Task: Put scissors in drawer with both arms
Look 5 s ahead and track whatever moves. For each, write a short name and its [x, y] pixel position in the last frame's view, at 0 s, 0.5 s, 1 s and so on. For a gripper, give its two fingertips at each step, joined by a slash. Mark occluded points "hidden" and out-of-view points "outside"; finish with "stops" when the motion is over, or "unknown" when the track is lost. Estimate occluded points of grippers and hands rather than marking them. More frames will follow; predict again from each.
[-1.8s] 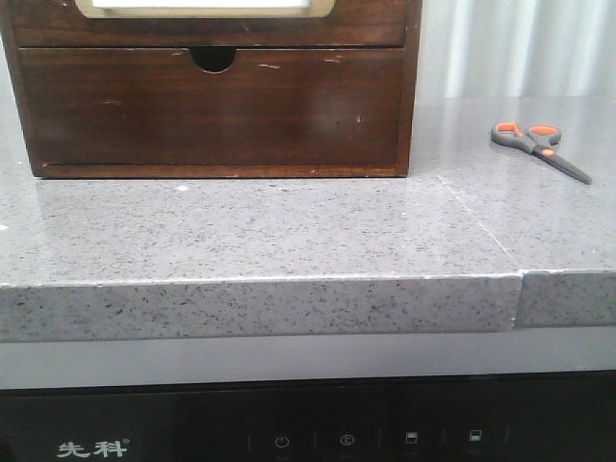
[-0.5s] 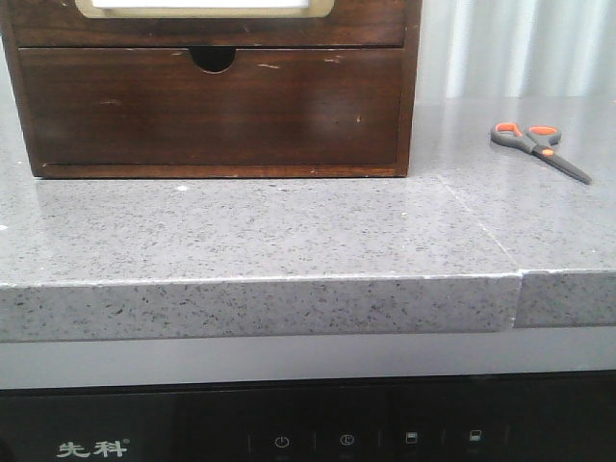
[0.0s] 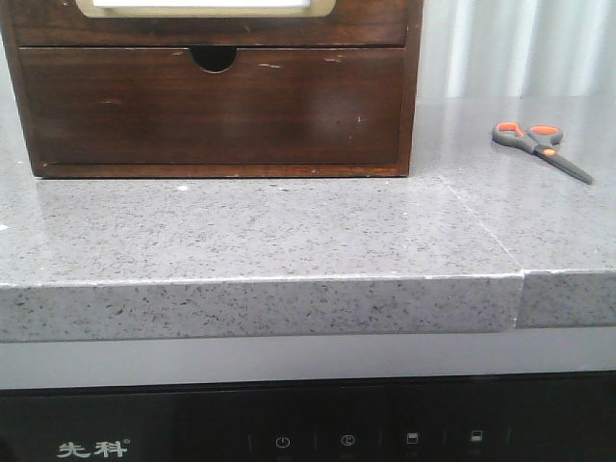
wooden drawer with white handle: [210, 19] [210, 19] [210, 19] [210, 19] [210, 19] [210, 19] [210, 19] [214, 23] [218, 29] [219, 35] [219, 35]
left gripper: outside outside outside outside [89, 74]/[85, 0] [116, 50]/[113, 0] [143, 26]/[141, 0] [100, 25]/[98, 0] [56, 37]/[53, 0] [59, 64]/[53, 0] outside

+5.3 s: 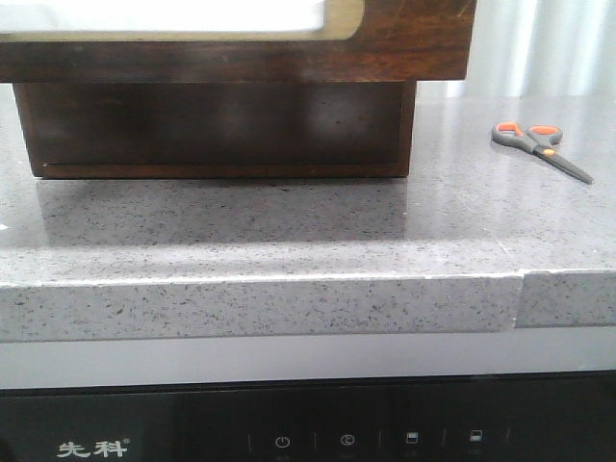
right gripper: outside outside outside outside [583, 125]/[613, 119] [535, 153]/[591, 148] [533, 162]/[566, 160] [546, 162]/[558, 162] outside outside outside

